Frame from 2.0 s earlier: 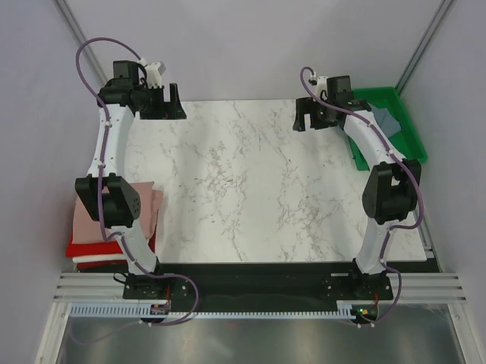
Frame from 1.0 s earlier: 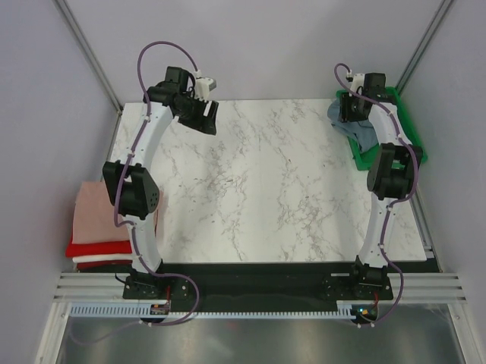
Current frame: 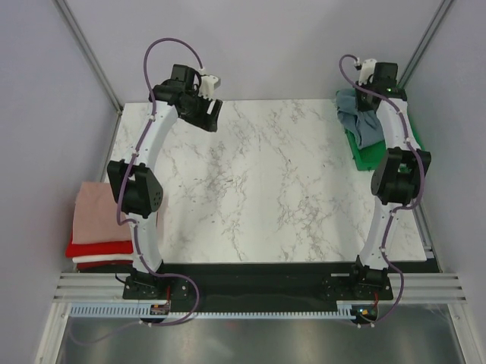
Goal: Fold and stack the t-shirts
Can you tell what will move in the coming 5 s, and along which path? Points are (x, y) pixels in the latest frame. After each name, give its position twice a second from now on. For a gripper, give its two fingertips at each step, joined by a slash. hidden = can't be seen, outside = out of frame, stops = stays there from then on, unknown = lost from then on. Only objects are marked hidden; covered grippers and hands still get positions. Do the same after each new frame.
blue-gray t-shirt: (365, 119) (333, 96) (279, 178) (278, 179) (277, 178) (274, 174) (264, 164) (259, 157) (265, 162) (270, 162) (270, 162)
robot's left gripper: (200, 122)/(217, 130) (189, 114)/(207, 119) (187, 127)/(204, 131) (189, 137)/(205, 140) (181, 137)/(198, 140) (179, 136)/(196, 140) (174, 123)/(191, 126) (178, 122)/(195, 125) (218, 167)/(226, 170) (237, 188)/(245, 194) (240, 193)/(246, 199)
robot's right gripper: (357, 106)/(357, 106) (334, 61)/(334, 61) (296, 134)/(306, 123) (263, 152)/(268, 143) (251, 161)/(255, 152) (250, 158)/(250, 158) (257, 84)/(257, 84) (266, 96)/(266, 96) (303, 125)/(303, 125) stops

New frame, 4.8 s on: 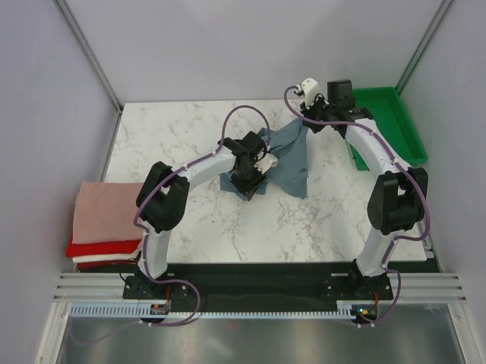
blue-gray t-shirt: (270, 162) (270, 162) (270, 161) (254, 149) (255, 155) (256, 161) (256, 162) (257, 142) (247, 131) (243, 162) (253, 183)
robot's left gripper: (243, 192)/(249, 199) (239, 193)/(244, 199) (240, 193)/(240, 193) (177, 115)/(177, 115) (184, 153)/(184, 153) (190, 157)/(190, 157) (192, 153)/(192, 153) (185, 104)/(185, 104) (158, 74)/(158, 74) (161, 84)/(161, 84) (197, 121)/(197, 121)
robot's right gripper: (304, 123)/(304, 123) (302, 123)/(302, 123) (302, 121)/(302, 121) (305, 117)/(305, 117) (320, 176)/(322, 173) (294, 140)/(299, 134) (282, 152)/(282, 152) (297, 110)/(297, 110) (319, 99)/(319, 99) (316, 108)/(316, 108) (291, 128)/(293, 126)

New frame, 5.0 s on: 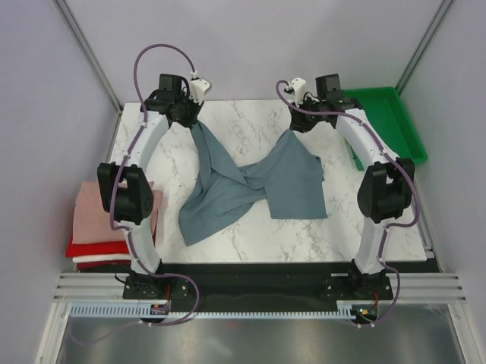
blue-gray t-shirt: (253, 184) (253, 184) (253, 186) (253, 186) (253, 186) (251, 175) (250, 163) (257, 156) (273, 162) (277, 189) (272, 197)
robot's left gripper: (197, 121)/(197, 121) (194, 128)/(194, 128) (197, 140)/(197, 140) (194, 142)/(194, 142) (194, 142)/(194, 142) (190, 138)/(190, 138) (161, 112)/(161, 112) (137, 109)/(137, 109) (110, 115)/(110, 115) (74, 127)/(74, 127) (82, 107)/(82, 107)
robot's right gripper: (291, 128)/(293, 126) (327, 206)/(329, 200) (327, 218)/(326, 212) (325, 220)/(323, 215) (324, 218)/(324, 217) (324, 174)/(324, 174) (362, 94)/(362, 94) (406, 66)/(406, 66) (463, 65)/(463, 65) outside outside

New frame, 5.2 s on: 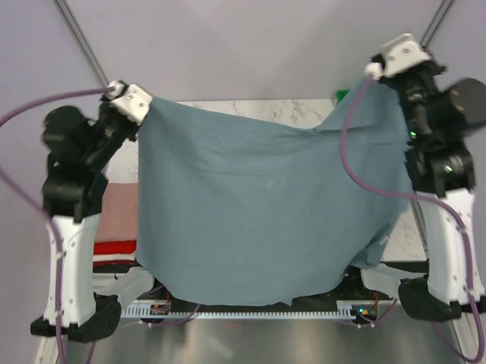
blue-gray t-shirt: (270, 201) (258, 192) (257, 179) (257, 176) (255, 167) (264, 162) (276, 187) (267, 224) (254, 230) (253, 204) (264, 165)
robot's left gripper: (143, 96)/(143, 96) (185, 125)/(185, 125) (183, 105)/(183, 105) (180, 106)/(180, 106) (176, 93)/(176, 93) (139, 112)/(139, 112) (81, 136)/(81, 136) (127, 101)/(127, 101) (192, 143)/(192, 143) (189, 119)/(189, 119) (170, 78)/(170, 78)
robot's right gripper: (407, 31)/(407, 31) (325, 71)/(325, 71) (316, 78)/(316, 78) (321, 78)/(321, 78) (334, 66)/(334, 66) (396, 63)/(396, 63) outside (425, 63)/(425, 63) (327, 129)/(327, 129) (324, 95)/(324, 95) (359, 49)/(359, 49)

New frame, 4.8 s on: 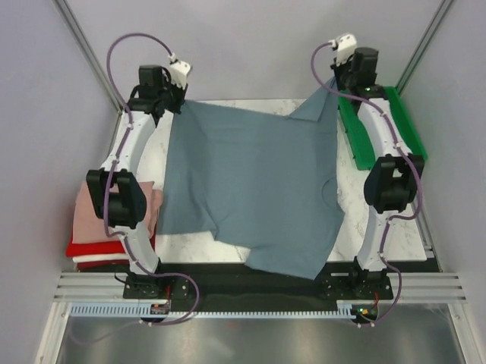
blue-gray t-shirt: (254, 180) (284, 131) (265, 177) (261, 220) (260, 221) (257, 210) (257, 195) (256, 191) (256, 190) (256, 191) (256, 194)
robot's left gripper: (184, 101)/(184, 101) (136, 97)/(136, 97) (63, 138)/(63, 138) (122, 79)/(122, 79) (187, 136)/(187, 136) (188, 128)/(188, 128) (179, 119)/(179, 119) (181, 119)/(181, 119) (181, 115)/(181, 115) (179, 121)/(179, 121) (178, 124)/(178, 124)
robot's right gripper: (339, 74)/(339, 74) (424, 31)/(424, 31) outside (442, 35)/(442, 35) (329, 126)/(329, 126) (322, 106)/(322, 106) (316, 87)/(316, 87) (315, 95)/(315, 95) (324, 92)/(324, 92) (325, 109)/(325, 109) (329, 114)/(329, 114)

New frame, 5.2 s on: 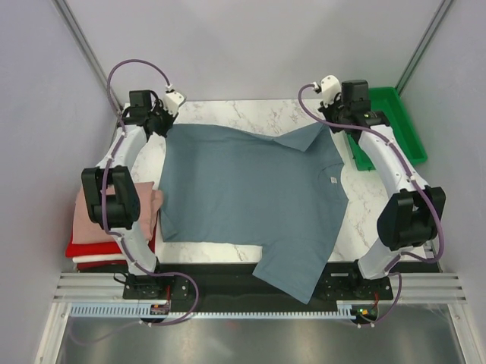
blue-gray t-shirt: (256, 196) (256, 203) (256, 206) stops
robot's left gripper: (171, 126)/(171, 126) (169, 140)/(169, 140) (169, 150)/(169, 150) (164, 159)/(164, 159) (155, 146)/(165, 153) (159, 137)/(169, 141) (160, 141)/(171, 144) (162, 144)/(171, 147) (163, 145)/(173, 148) (164, 151)/(173, 153) (165, 148)/(172, 150)
robot's right gripper: (330, 121)/(330, 121) (332, 128)/(332, 128) (331, 154)/(331, 154) (328, 195)/(328, 195) (321, 182)/(328, 176) (324, 150)/(331, 145) (332, 153)/(340, 149) (333, 155)/(340, 151) (332, 156)/(338, 153) stops

